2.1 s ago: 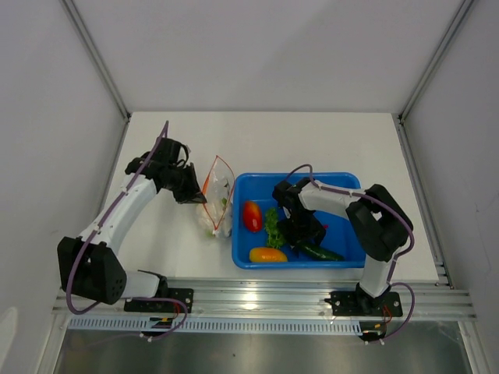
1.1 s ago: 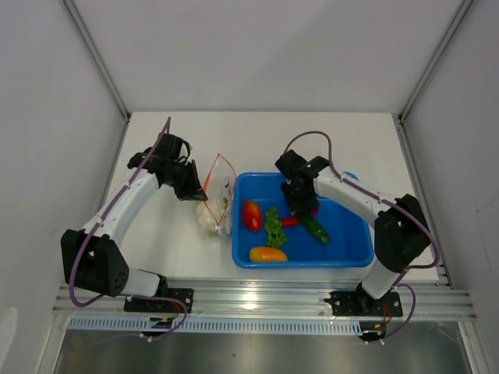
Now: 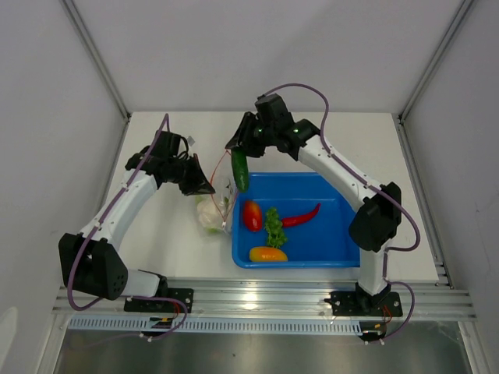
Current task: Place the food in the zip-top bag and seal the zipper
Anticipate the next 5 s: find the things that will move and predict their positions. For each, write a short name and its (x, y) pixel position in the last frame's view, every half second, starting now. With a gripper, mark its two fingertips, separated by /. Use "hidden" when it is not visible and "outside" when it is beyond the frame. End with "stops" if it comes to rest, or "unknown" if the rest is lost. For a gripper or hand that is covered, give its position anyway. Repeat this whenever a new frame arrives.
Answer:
green cucumber: (239, 168) (224, 180) (228, 187) (232, 191) (227, 192) (220, 194) stops
yellow-orange mango: (268, 256) (268, 256) (268, 256) (268, 256) (268, 256) (268, 256) (268, 256) (268, 256) (267, 252) (266, 248) (266, 245)
robot's left gripper: (214, 191)/(214, 191) (216, 188)/(216, 188) (218, 188)/(218, 188) (218, 188)/(218, 188) (219, 188)/(219, 188) (212, 187)/(212, 187) (205, 186)/(205, 186) stops
robot's right gripper: (228, 148)/(236, 152) (218, 155)/(227, 158) (217, 161)/(227, 163) (223, 167)/(233, 168) (218, 170)/(238, 170) (244, 160)/(264, 160) (275, 202)/(296, 200) (264, 236)/(282, 233) (271, 254)/(290, 252) (264, 263)/(281, 260) (263, 254)/(279, 252)

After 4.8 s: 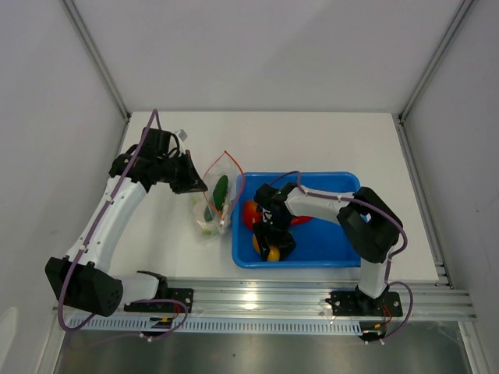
yellow-orange mango: (266, 247) (265, 242) (265, 242) (266, 242) (267, 242) (266, 223) (249, 183) (227, 181) (224, 190) (224, 197) (225, 196)
robot's right gripper: (264, 262)/(280, 260) (262, 236)/(281, 234) (258, 234)/(274, 231) (253, 239)/(267, 236) (255, 248)/(270, 244) (259, 224)/(275, 220) (238, 162)/(254, 161) (213, 177)/(229, 176) (214, 183)/(232, 180) (216, 182)/(238, 178) (251, 171)/(274, 169)

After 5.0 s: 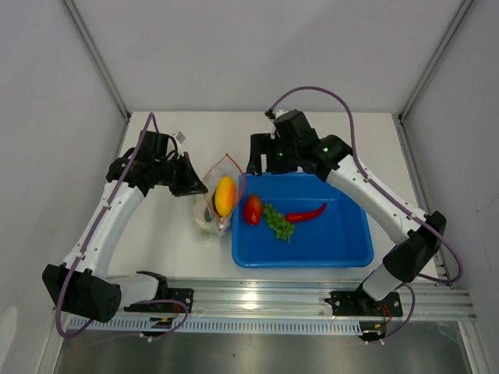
green grape bunch: (278, 222) (278, 222) (278, 222) (278, 223) (276, 223) (275, 224) (275, 224) (270, 208) (259, 187) (241, 185) (228, 185)
robot's right gripper: (248, 170)/(271, 167) (272, 206)/(294, 204) (275, 229)/(299, 226) (271, 237)/(294, 232) (270, 232)/(286, 229) (273, 232)/(282, 230) (274, 231)/(282, 230) (273, 217)/(280, 216) (262, 189)/(268, 187) (241, 193)/(245, 191) (230, 187)/(234, 186)

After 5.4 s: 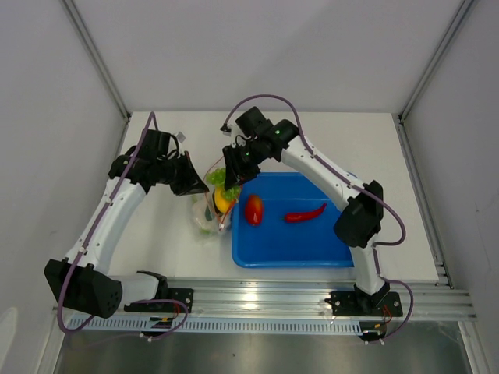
blue plastic bin: (300, 221) (300, 221) (300, 221) (300, 221) (300, 221) (301, 220) (304, 215) (306, 213) stops
green grape bunch: (223, 183) (217, 196) (209, 202) stops
red chili pepper: (306, 215) (306, 215) (306, 215) (306, 215) (306, 215) (306, 214) (308, 210) (312, 211) (303, 194) (275, 161) (239, 164)
robot's right gripper: (227, 189)/(231, 188) (214, 196)/(229, 191) (226, 179)/(245, 173) (277, 167)/(296, 172) (289, 180)/(306, 191) (304, 195)/(317, 207) (307, 204)/(318, 215) (309, 214)/(313, 218) (305, 197)/(309, 201) (271, 159)/(276, 161) (227, 167)/(232, 167)

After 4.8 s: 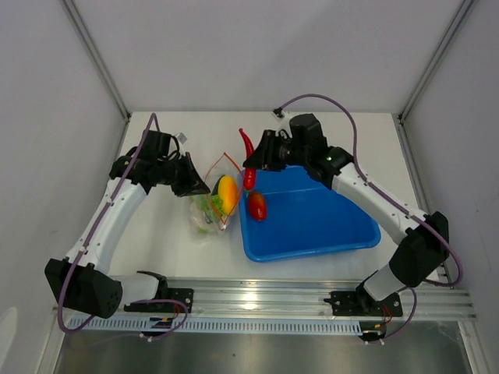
red chili pepper: (249, 160) (229, 169) (230, 181) (229, 186) (226, 183) (230, 190) (232, 193) stops
robot's right gripper: (245, 164)/(249, 165) (226, 175)/(230, 176) (231, 193)/(236, 195) (226, 188)/(231, 190) (222, 187)/(228, 189) (223, 195)/(239, 194) (252, 167)/(270, 166) (261, 200)/(278, 200) (249, 204)/(266, 205) stops

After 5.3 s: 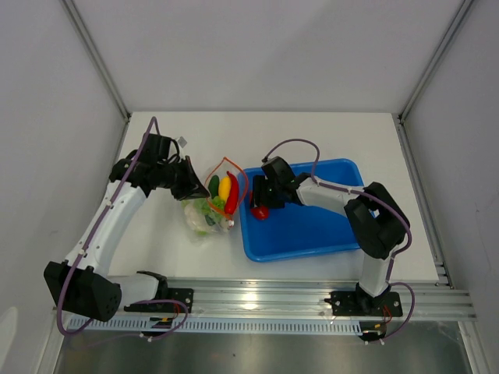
red-orange mango: (259, 205) (265, 205) (268, 198) (246, 189) (227, 190) (219, 194) (218, 192) (216, 190) (214, 189) stops
robot's right gripper: (252, 206)/(265, 207) (258, 211)/(272, 211) (265, 199)/(280, 199) (237, 182)/(250, 180) (226, 202)/(239, 199) (208, 199)/(221, 196) (218, 198)/(235, 191) (225, 201)/(241, 193) (229, 220)/(240, 213) (225, 227)/(234, 221) (221, 205)/(222, 204)

